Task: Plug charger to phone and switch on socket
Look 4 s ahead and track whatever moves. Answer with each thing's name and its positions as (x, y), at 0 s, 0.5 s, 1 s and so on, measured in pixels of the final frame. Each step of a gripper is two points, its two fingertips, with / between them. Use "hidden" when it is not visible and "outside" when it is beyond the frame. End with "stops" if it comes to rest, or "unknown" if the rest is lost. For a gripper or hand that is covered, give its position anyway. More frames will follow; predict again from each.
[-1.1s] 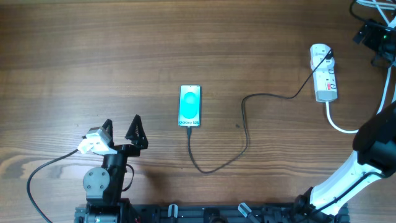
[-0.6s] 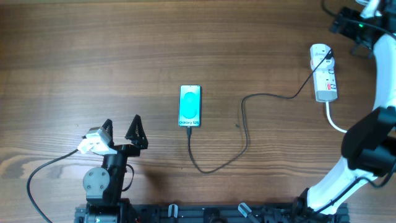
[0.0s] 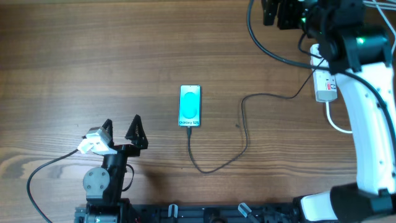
robot's right gripper: (264, 0)/outside (290, 13)/(334, 9) (276, 112)/(311, 108) (269, 125)/(300, 120) (267, 116)/(300, 107) (268, 121)/(301, 112) stops

